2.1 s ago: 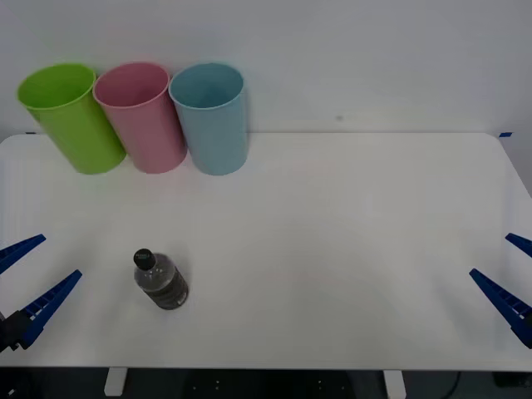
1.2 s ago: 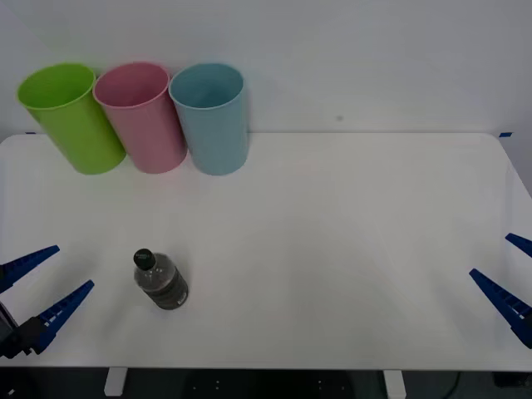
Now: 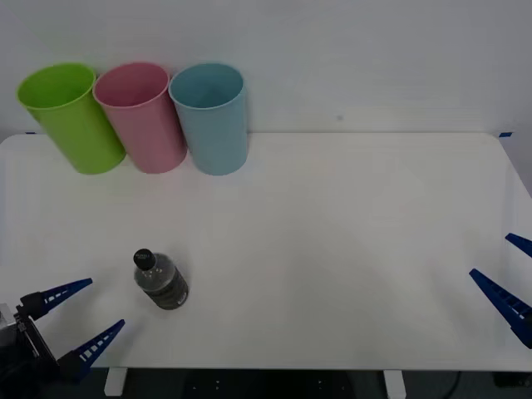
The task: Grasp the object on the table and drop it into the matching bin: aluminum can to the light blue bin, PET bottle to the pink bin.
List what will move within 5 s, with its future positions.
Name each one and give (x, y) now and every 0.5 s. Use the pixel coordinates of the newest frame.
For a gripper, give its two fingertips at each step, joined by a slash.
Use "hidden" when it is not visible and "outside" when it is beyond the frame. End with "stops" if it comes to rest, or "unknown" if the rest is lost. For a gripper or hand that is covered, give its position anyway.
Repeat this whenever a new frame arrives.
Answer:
PET bottle with black cap: (161, 281) (161, 281) (161, 281) (161, 281) (161, 281) (160, 281) (153, 280) (132, 275) (106, 252) (81, 214) (56, 177)
robot's left gripper: (119, 319)/(88, 282) (139, 313)/(108, 278) (159, 307)/(127, 273) (175, 298)/(143, 265) (188, 288)/(157, 256) (187, 285)/(159, 256) (170, 273)/(163, 265) (152, 267)/(145, 261) (119, 252)/(110, 246) (84, 229)/(74, 225) (63, 177)/(53, 175)

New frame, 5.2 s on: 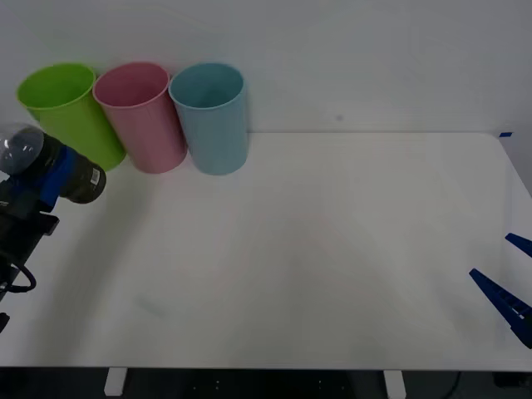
PET bottle with black cap: (46, 162) (51, 103) (64, 73) (79, 51) (94, 35) (111, 67) (127, 100) (140, 126) stops
robot's left gripper: (61, 150)/(51, 149) (58, 86)/(47, 88) (54, 37)/(42, 38) (76, 27)/(64, 27) (103, 19)/(91, 18) (117, 16)/(105, 15) (132, 16)/(94, 14) (139, 26)/(92, 26) (123, 60)/(77, 59) (101, 109)/(57, 101) (80, 159)/(37, 141)

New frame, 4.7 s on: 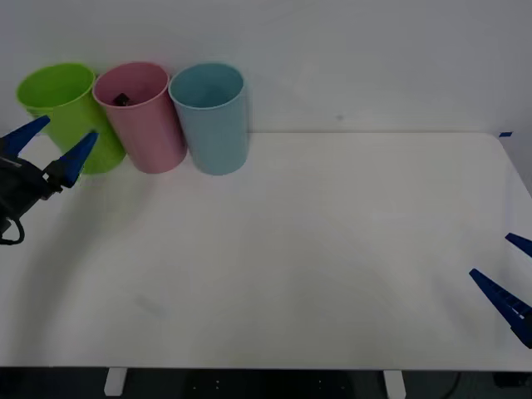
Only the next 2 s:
robot's left gripper: (90, 132)/(46, 119) (71, 179)/(28, 158) (57, 218)/(11, 189) (40, 248)/outside (16, 285)/outside

